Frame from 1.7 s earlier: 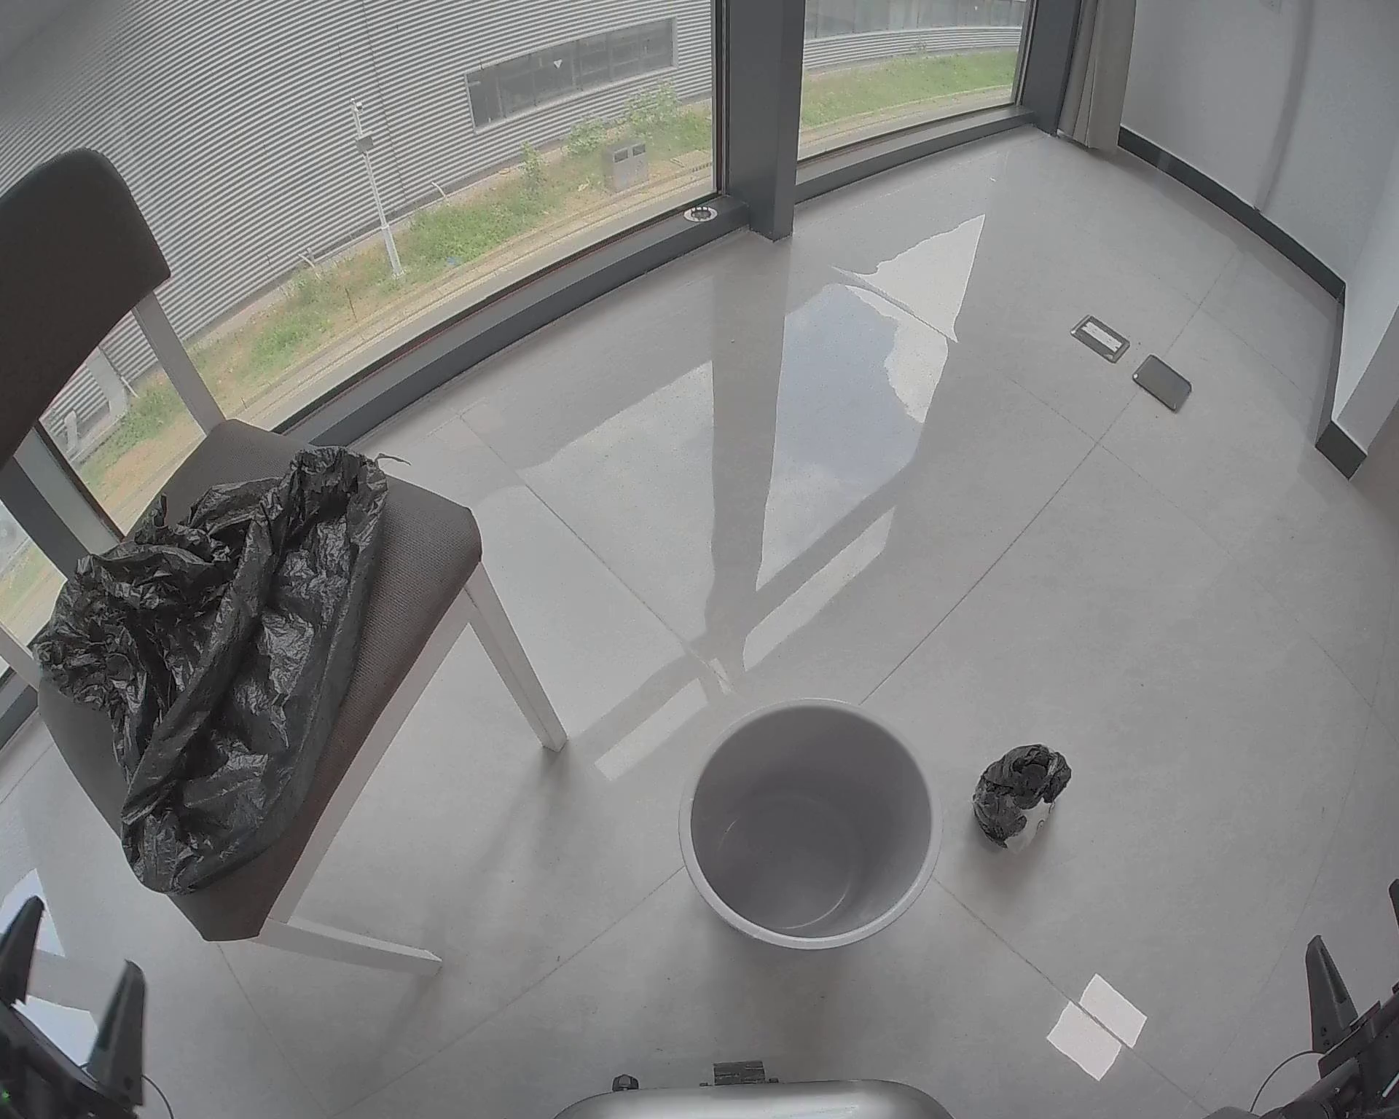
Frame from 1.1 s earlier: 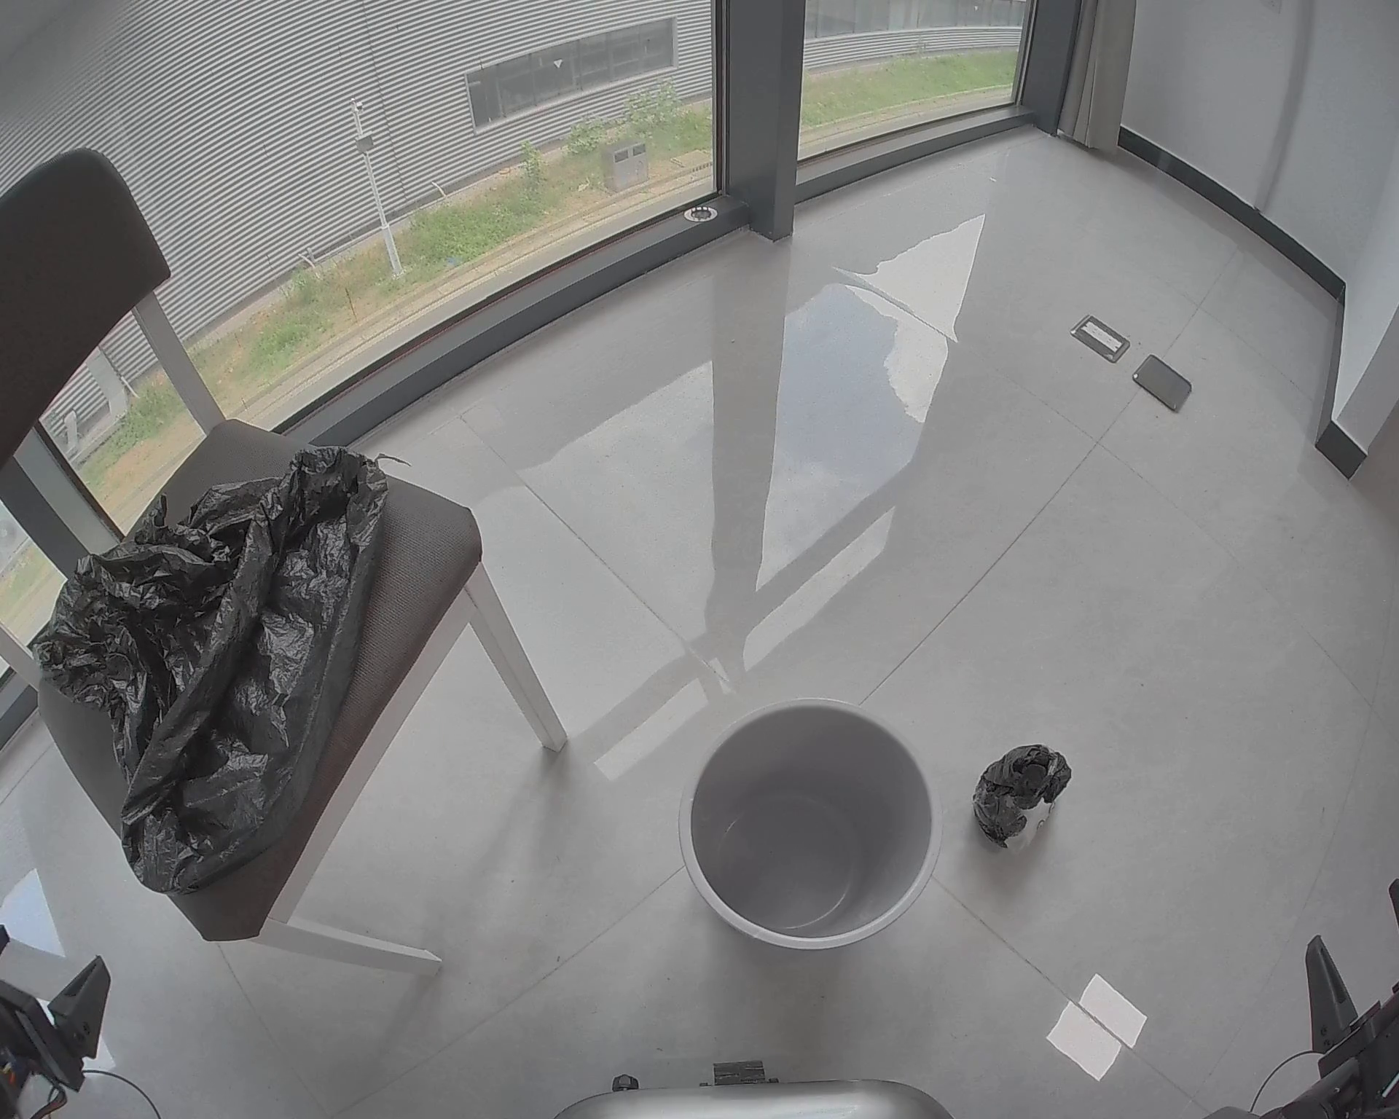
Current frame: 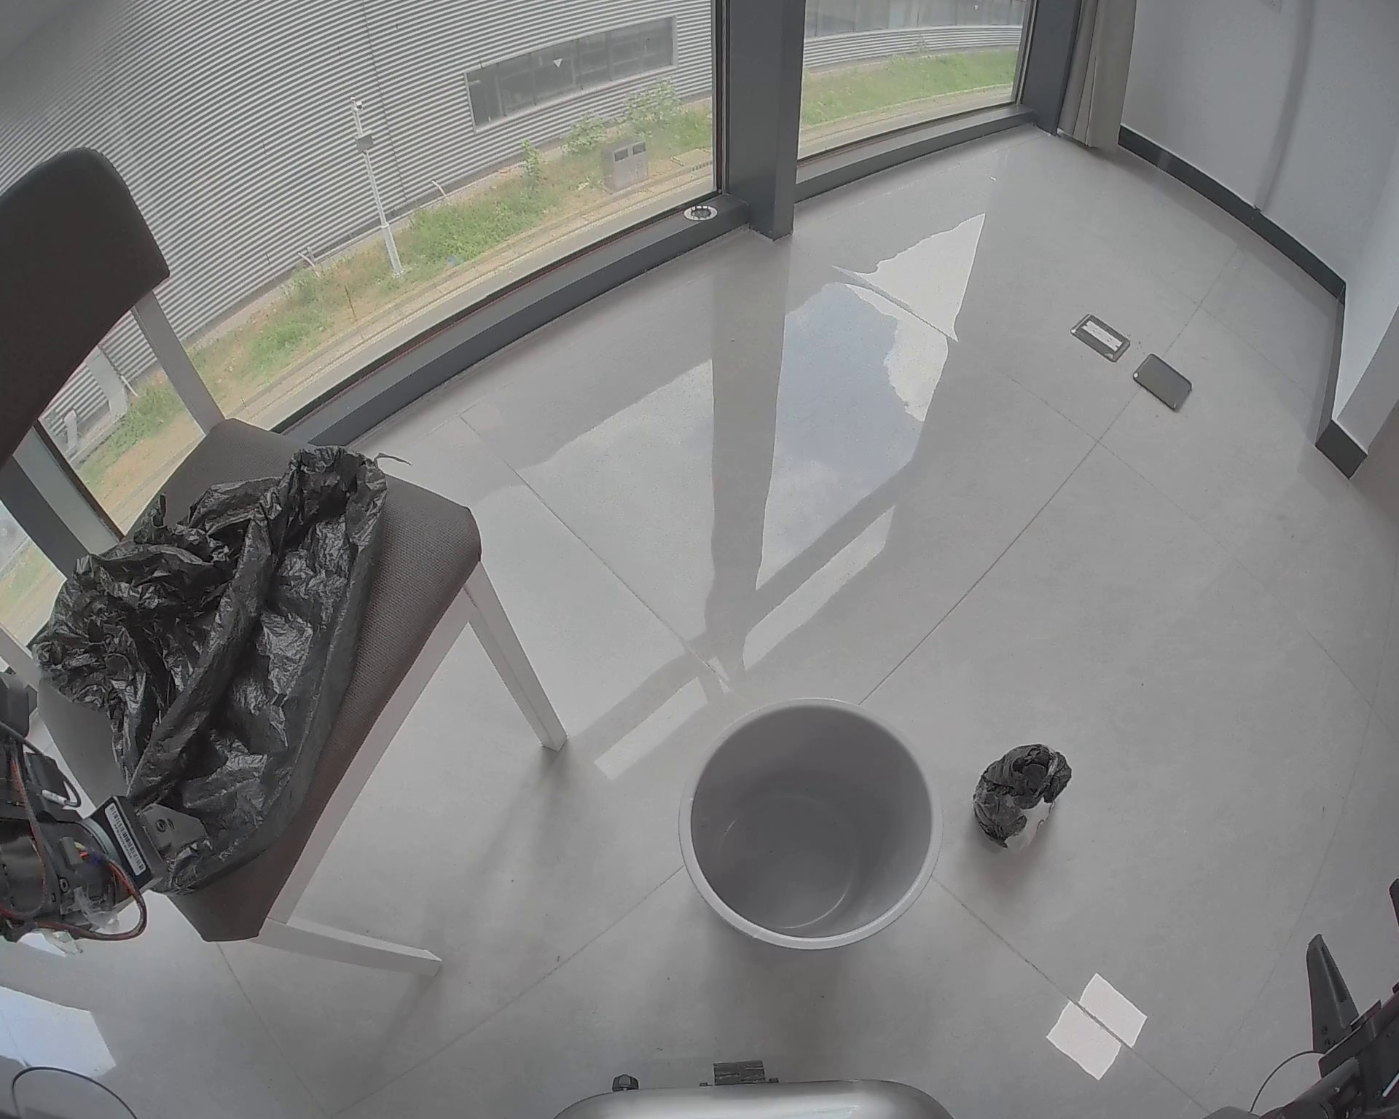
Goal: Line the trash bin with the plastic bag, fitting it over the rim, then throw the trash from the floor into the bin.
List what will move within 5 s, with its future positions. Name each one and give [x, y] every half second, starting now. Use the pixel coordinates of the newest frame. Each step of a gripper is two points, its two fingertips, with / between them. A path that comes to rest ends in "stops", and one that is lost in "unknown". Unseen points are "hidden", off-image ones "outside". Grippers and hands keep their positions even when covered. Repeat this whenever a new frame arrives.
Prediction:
black plastic bin bag: [219, 656] [225, 629] [232, 602] [290, 555] [424, 479] [558, 402] [612, 376] [614, 382] [634, 400] [697, 538] [771, 705]
robot's left gripper: [124, 895]/[198, 841] [171, 867]/[179, 859] [145, 813]/[149, 810] [139, 591]/[144, 588] [282, 378]/[287, 373] [474, 135]/[481, 124] [557, 92]/[566, 79] [566, 89]/[575, 76] [570, 71]/[578, 58] [590, 29]/[599, 16] [596, 230]/[605, 221]
robot's right gripper: [1321, 929]/[1395, 882] [1321, 930]/[1394, 882] [1317, 935]/[1392, 880] [1347, 837]/[1397, 788] [1197, 771]/[1267, 738] [1048, 666]/[1130, 667] [913, 517]/[1004, 545] [884, 555]/[979, 585] [864, 664]/[963, 672] [834, 742]/[896, 736] [907, 814]/[911, 813]

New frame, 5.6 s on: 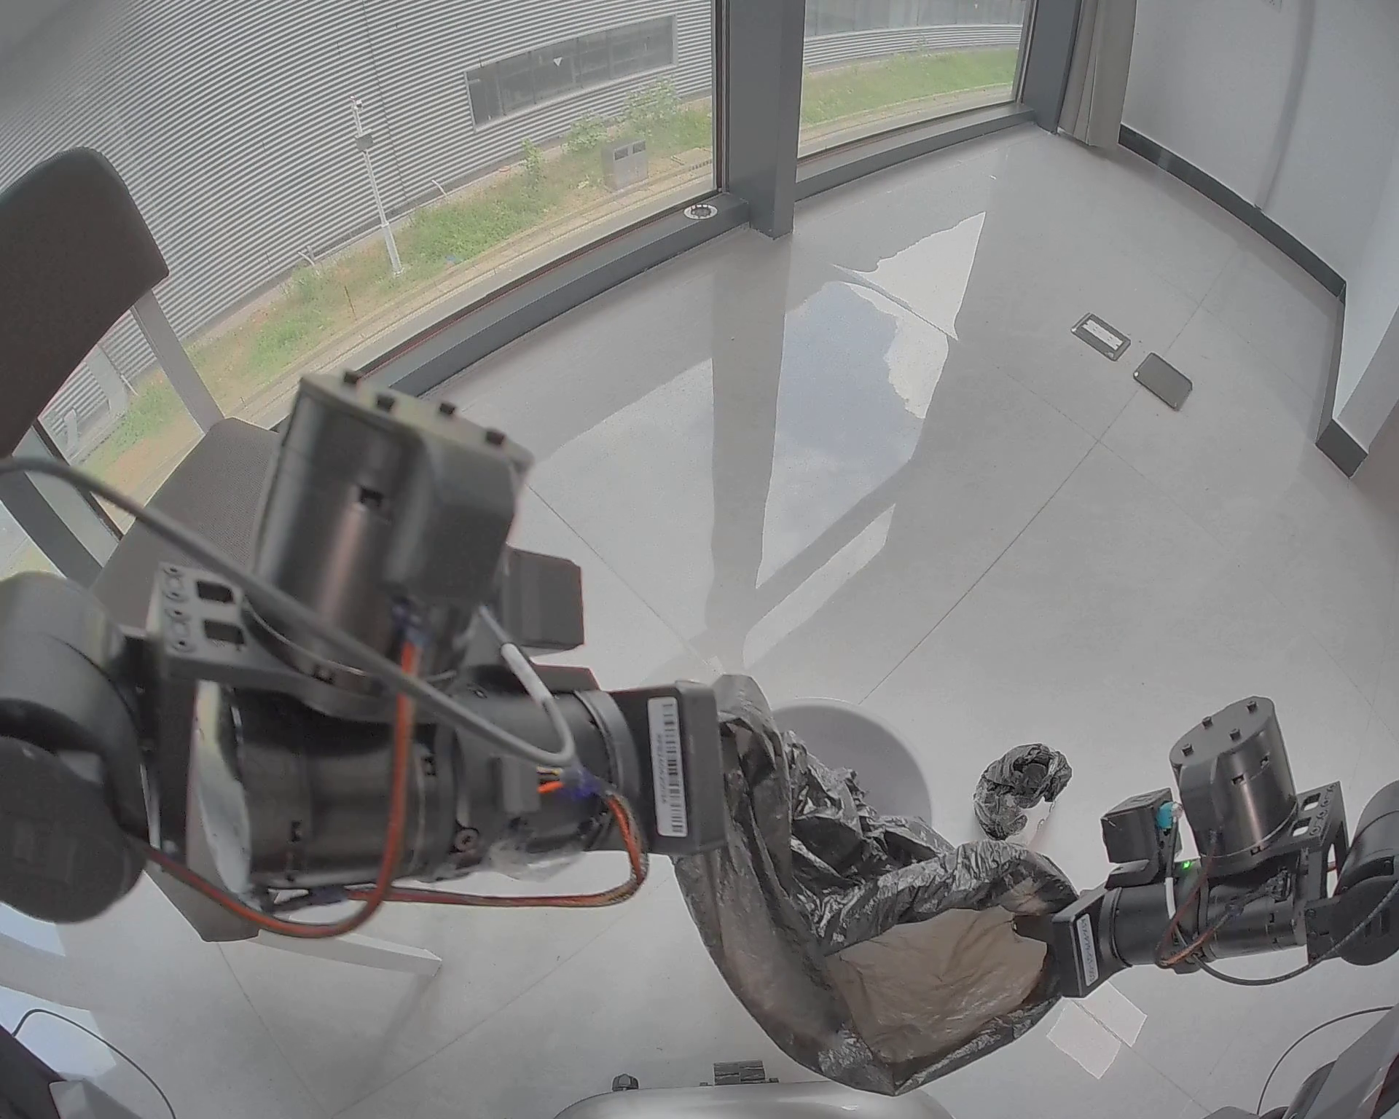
black plastic bin bag: [859, 905] [882, 908] [905, 911] [826, 848] [835, 852] [833, 854] [817, 849] [797, 846] stops
robot's left gripper: [716, 768]/[725, 768] [755, 801]/[762, 800] [766, 794]/[773, 792] [659, 774]/[665, 773] [669, 785]/[675, 784] [688, 696]/[694, 695] [698, 771]/[704, 770] [613, 765]/[679, 757] [566, 740]/[686, 721] [548, 675]/[674, 647] [541, 648]/[670, 616]
robot's right gripper: [1023, 913]/[1027, 910] [1037, 936]/[1041, 934] [1034, 886]/[1038, 884] [969, 793]/[973, 792] [979, 815]/[989, 813] [956, 812]/[1041, 791] [954, 794]/[1039, 772] [924, 772]/[1009, 741] [863, 774]/[933, 700] [848, 861]/[897, 771] [844, 856]/[891, 776]

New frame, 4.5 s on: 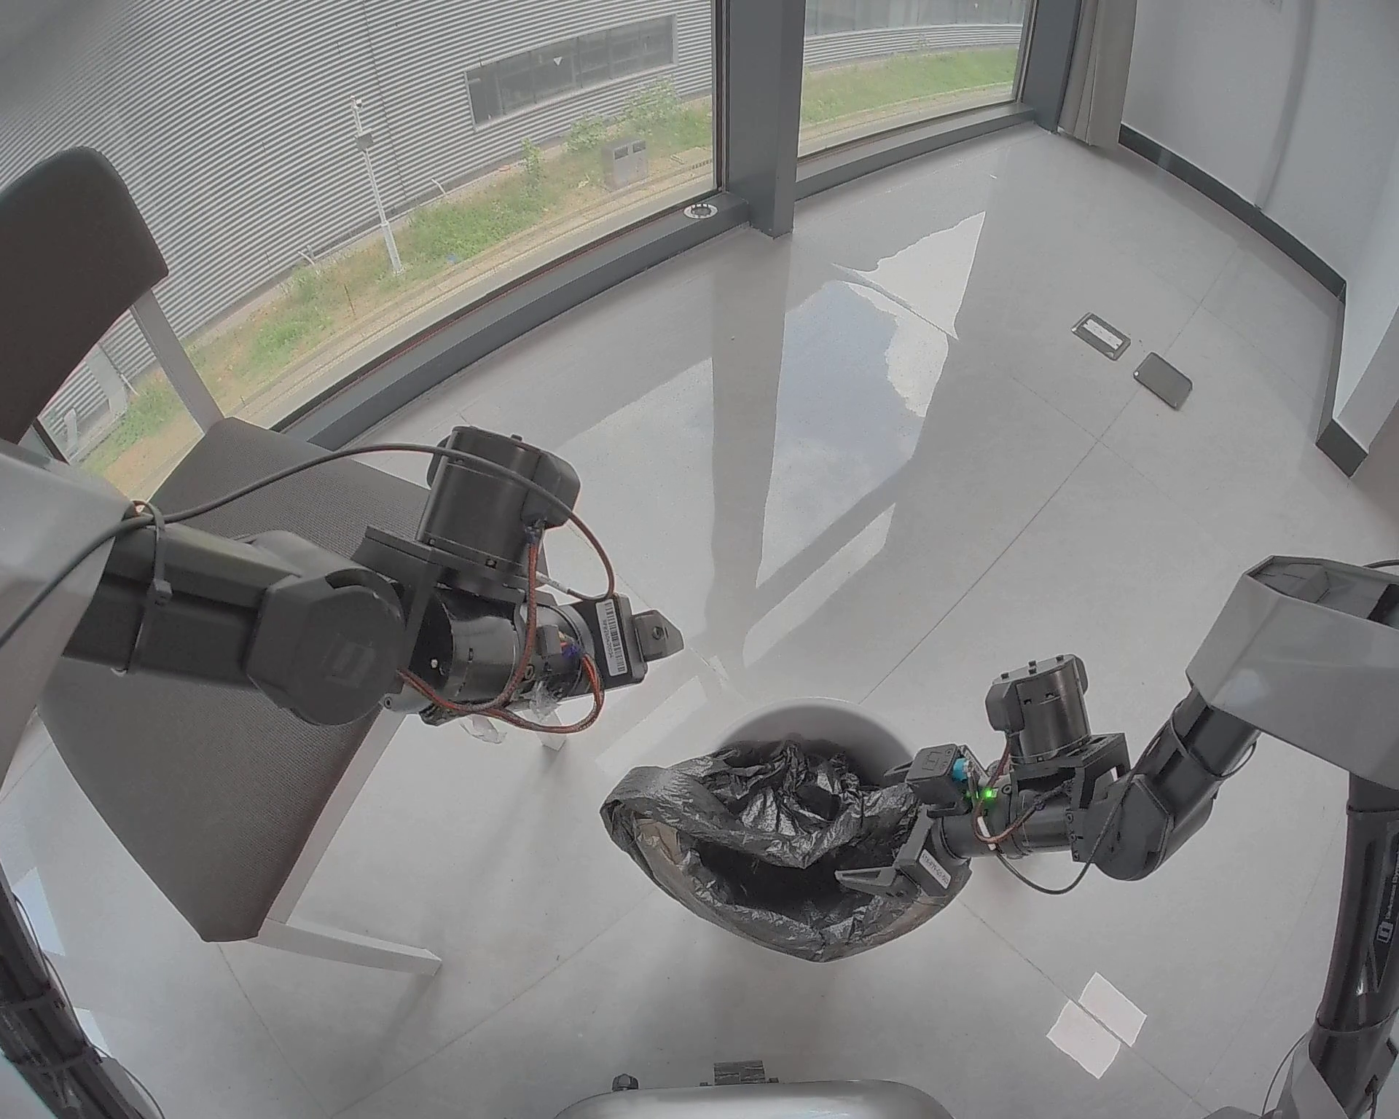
black plastic bin bag: [791, 846] [791, 846] [791, 845] [791, 844] [791, 844] [791, 844] [791, 844] [793, 841] [800, 831] stops
robot's left gripper: [548, 675]/[674, 647] [541, 648]/[670, 616] [540, 648]/[669, 616] [531, 650]/[659, 617] [512, 674]/[641, 641] [509, 673]/[638, 639] [508, 672]/[638, 639] [510, 675]/[639, 642] [504, 682]/[633, 650] [483, 700]/[612, 669] [475, 708]/[604, 678]
robot's right gripper: [848, 861]/[897, 771] [844, 856]/[891, 776] [862, 807]/[865, 804] [909, 709]/[912, 706] [867, 703]/[876, 694] [834, 817]/[889, 736] [834, 840]/[885, 759] [860, 796]/[862, 793] [870, 708]/[872, 704] [888, 618]/[890, 615] [850, 666]/[913, 604]

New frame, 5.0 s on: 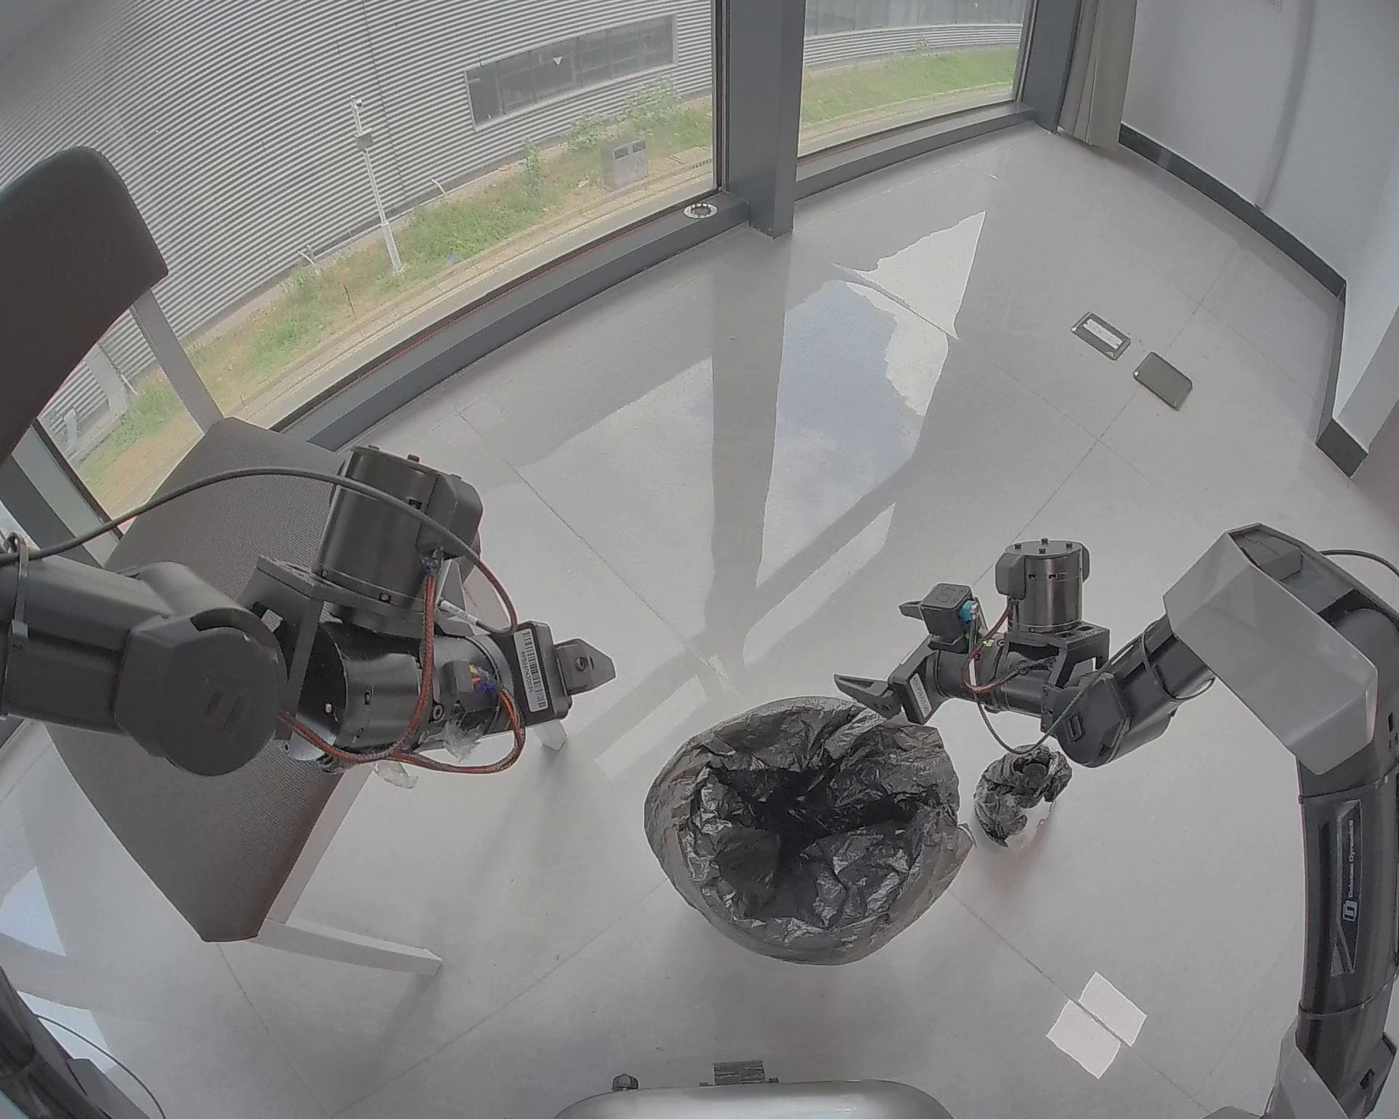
crumpled black and white trash: [1021, 795] [1021, 795] [1021, 795] [1019, 795] [1001, 804] [1008, 791] [1014, 769] [1023, 750] [1041, 707] [1049, 667] [1011, 664]
robot's left gripper: [475, 708]/[604, 678] [469, 715]/[599, 687] [460, 703]/[590, 674] [461, 699]/[591, 669] [458, 692]/[590, 668] [454, 692]/[586, 670] [452, 690]/[584, 667] [450, 700]/[582, 678] [443, 715]/[575, 696] [421, 744]/[551, 729] [386, 757]/[514, 744]
robot's right gripper: [850, 666]/[913, 604] [926, 745]/[991, 688] [1028, 770]/[1094, 728] [1011, 788]/[1074, 750] [1039, 763]/[1042, 761] [1051, 749]/[1054, 748] [1062, 724]/[1064, 722] [1080, 704]/[1082, 702] [1104, 657]/[1107, 655] [1108, 611]/[1111, 609] [1071, 594]/[1074, 591]

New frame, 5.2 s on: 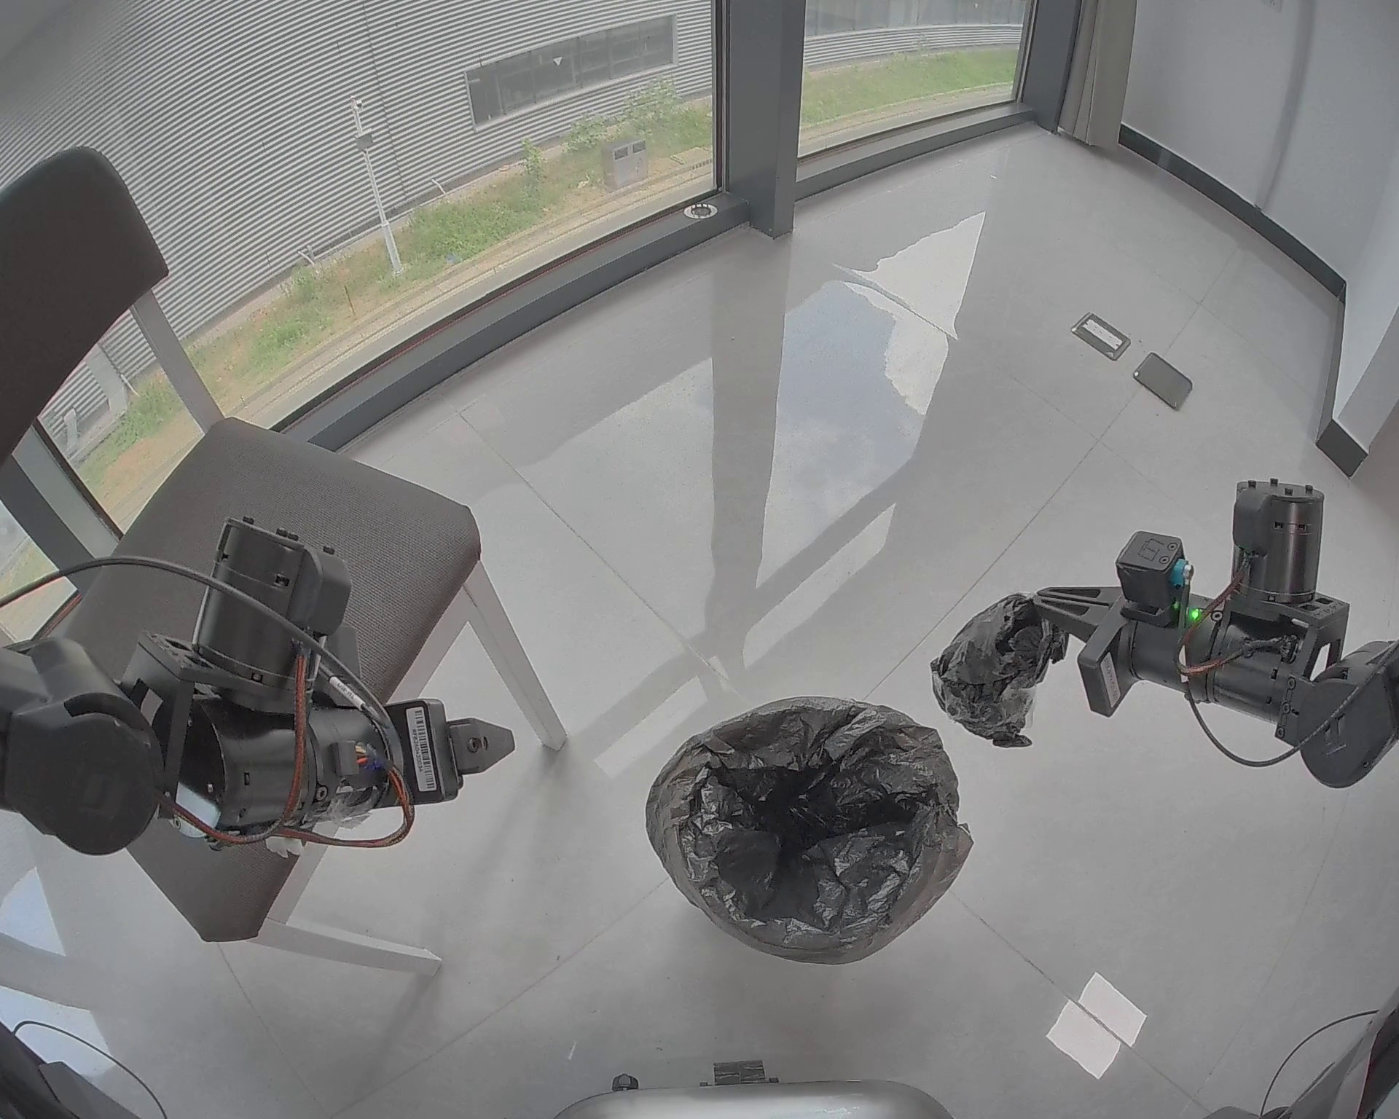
crumpled black and white trash: [995, 669] [916, 715] [825, 819] [790, 861] stops
robot's left gripper: [376, 764]/[502, 751] [367, 761]/[493, 747] [365, 758]/[492, 746] [359, 751]/[484, 736] [331, 747]/[452, 729] [182, 643]/[291, 621] outside/[79, 703] outside outside stops
robot's right gripper: [1047, 593]/[1050, 590] [965, 633]/[968, 629] [907, 706]/[910, 701] [895, 708]/[898, 703] [907, 746]/[968, 657] [1100, 656]/[1187, 610] [1300, 721]/[1379, 687] [1386, 904]/outside outside [1388, 886]/outside [1347, 903]/outside

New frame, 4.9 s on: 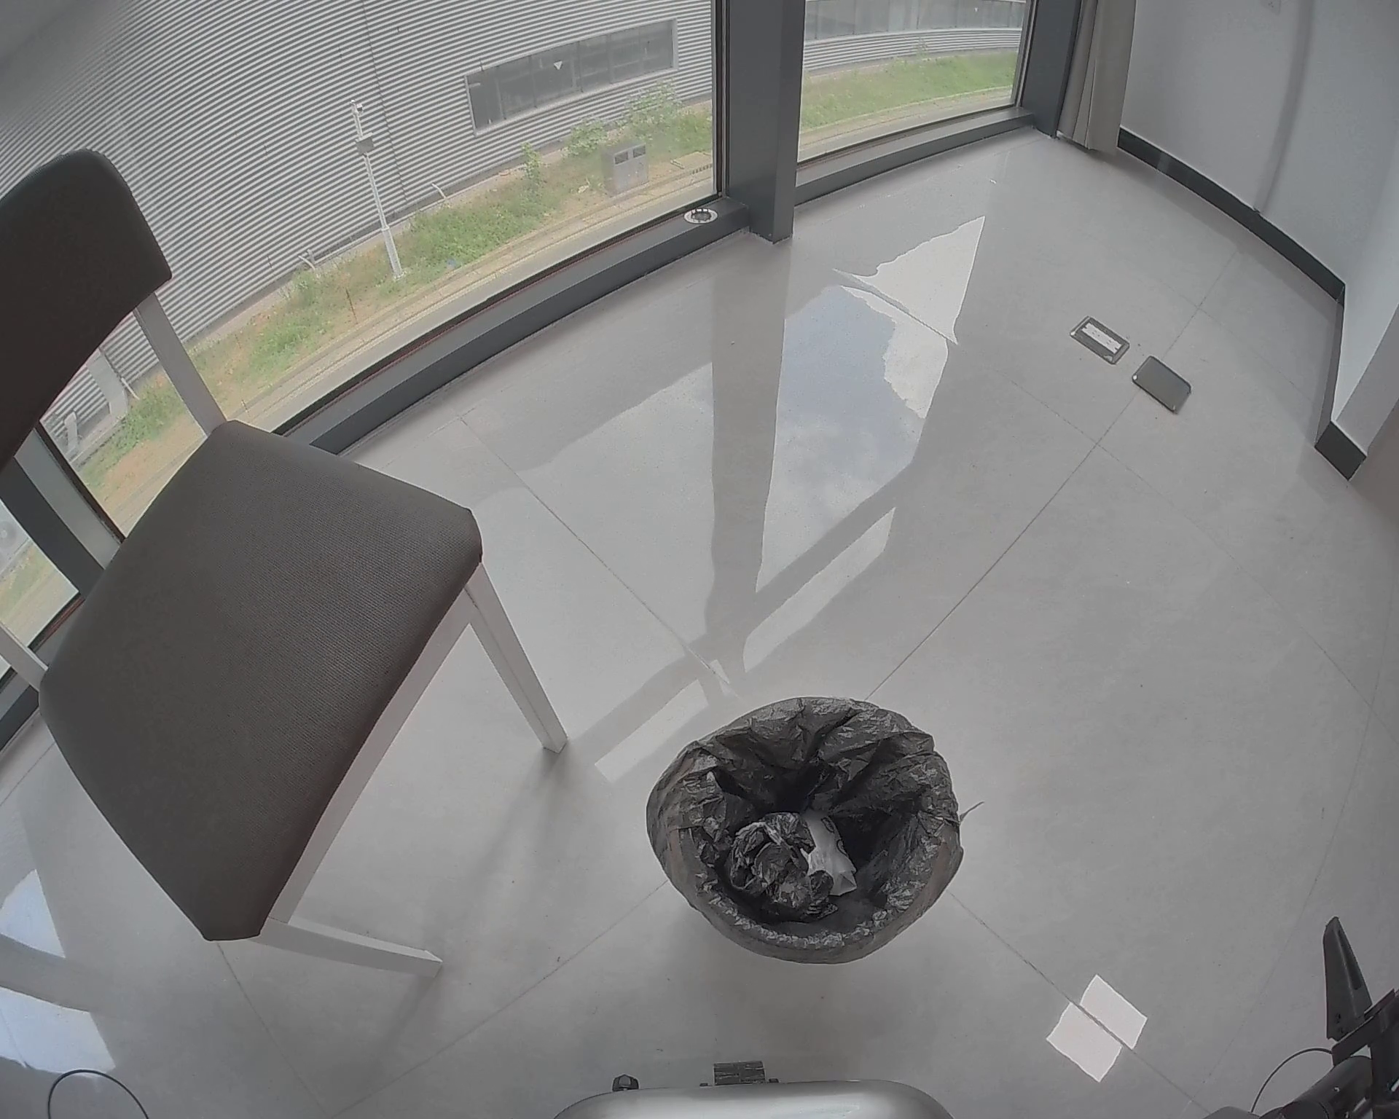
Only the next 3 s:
robot's left gripper: outside outside outside/[34, 1114] [7, 922]/[94, 976] [79, 948]/[182, 1004] stops
robot's right gripper: [1338, 913]/outside [1336, 915]/outside [1357, 894]/outside [1360, 891]/outside [1348, 903]/outside [1323, 928]/[1398, 877] [1323, 928]/[1397, 883]

